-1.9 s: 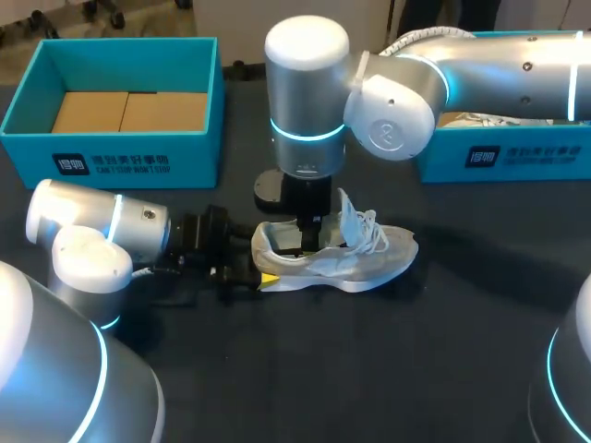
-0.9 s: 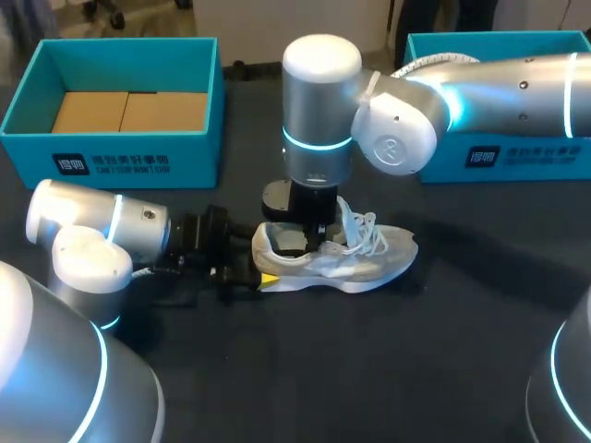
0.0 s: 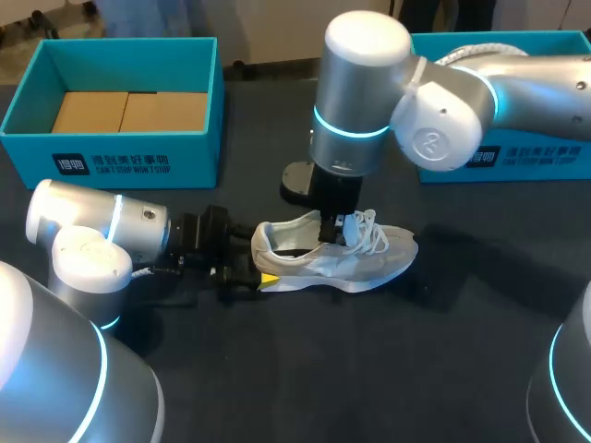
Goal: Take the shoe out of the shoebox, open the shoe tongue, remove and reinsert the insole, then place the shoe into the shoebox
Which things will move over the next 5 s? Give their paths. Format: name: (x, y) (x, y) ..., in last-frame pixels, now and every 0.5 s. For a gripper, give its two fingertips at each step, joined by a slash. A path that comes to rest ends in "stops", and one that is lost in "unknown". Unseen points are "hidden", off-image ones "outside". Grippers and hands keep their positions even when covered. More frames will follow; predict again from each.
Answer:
black insole: (332, 260) (332, 260) (332, 260) (332, 260) (332, 260) (332, 259) (331, 255) (328, 251) (323, 245) stops
robot's right gripper: (326, 247)/(326, 247) (319, 253)/(320, 246) (313, 264)/(315, 241) (314, 269)/(315, 253) (313, 266)/(313, 265) (315, 263)/(315, 263) (320, 252)/(320, 252) (317, 240)/(317, 240) (299, 233)/(299, 233) (303, 234)/(303, 233) (296, 235)/(296, 234)

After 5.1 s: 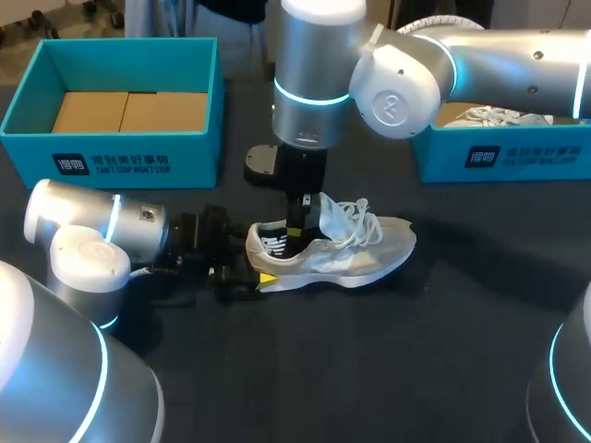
black insole: (323, 246) (324, 246) (324, 246) (325, 247) (326, 245) (326, 245) (326, 245) (326, 244) (325, 244) (325, 244) (314, 235)
robot's right gripper: (294, 235)/(294, 235) (285, 234)/(285, 233) (280, 227)/(280, 227) (287, 232)/(287, 231) (294, 226)/(294, 225) (293, 230)/(292, 211) (304, 225)/(295, 204) (303, 223)/(291, 207) (298, 234)/(284, 219) (290, 237)/(278, 227) (285, 233)/(284, 233)

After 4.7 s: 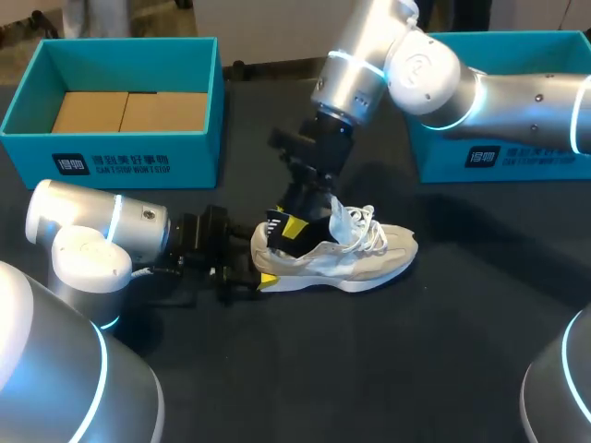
black insole: (324, 244) (307, 229) (299, 208) (303, 180) (306, 155) (305, 141) (304, 127) (303, 110) (303, 95) (309, 80) (320, 68)
robot's right gripper: (288, 238)/(280, 232) (282, 226)/(282, 225) (276, 199)/(276, 198) (287, 174)/(287, 174) (295, 143)/(296, 142) (295, 134)/(295, 133) (289, 123)/(289, 122) (288, 87)/(289, 86) (290, 84)/(290, 83) (298, 63)/(298, 63) (305, 45)/(305, 44)

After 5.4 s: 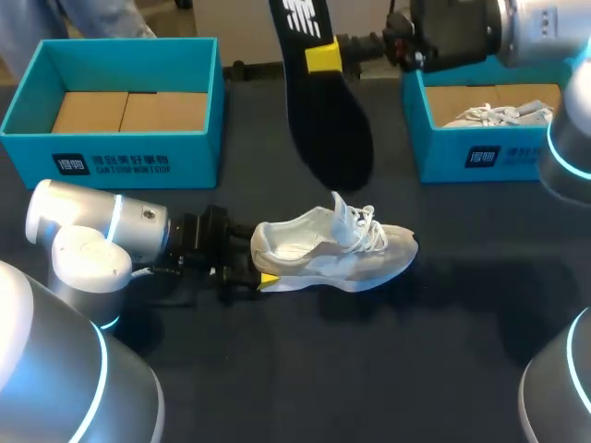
black insole: (324, 81) (331, 99) (334, 126) (336, 153) (339, 167) (341, 172) (344, 177) stops
robot's left gripper: (276, 246)/(277, 278) (276, 246)/(277, 278) (276, 246)/(277, 278) (276, 246)/(277, 278) (276, 246)/(277, 278) (276, 246)/(277, 278) (274, 244)/(276, 281) (271, 238)/(270, 276) (264, 232)/(264, 271) (256, 221)/(255, 262) (258, 214)/(251, 254)
robot's right gripper: (307, 63)/(307, 62) (316, 79)/(316, 78) (317, 83)/(317, 83) (320, 115)/(320, 115) (329, 138)/(329, 138) stops

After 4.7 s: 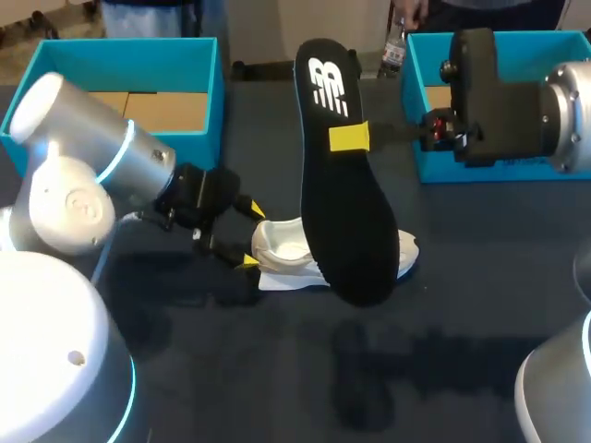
robot's left gripper: (260, 221)/(255, 262) (258, 214)/(252, 254) (260, 214)/(253, 253) (260, 224)/(255, 264) (258, 213)/(255, 254) (259, 205)/(254, 246) (254, 204)/(250, 246) (260, 203)/(256, 245) (261, 203)/(258, 244) (282, 194)/(280, 234) (310, 193)/(308, 232)

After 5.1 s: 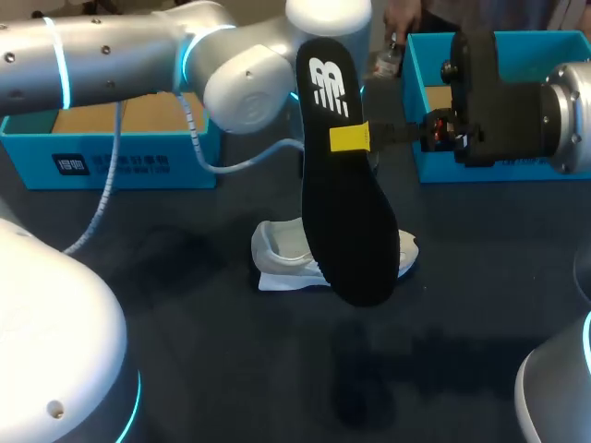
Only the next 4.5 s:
robot's left gripper: (318, 196)/(316, 233) (323, 204)/(321, 239) (322, 224)/(322, 239) (325, 231)/(324, 237) (321, 224)/(318, 230) (330, 225)/(325, 241) (325, 211)/(318, 243) (319, 213)/(314, 245) (318, 229)/(317, 237) (321, 232)/(320, 233)

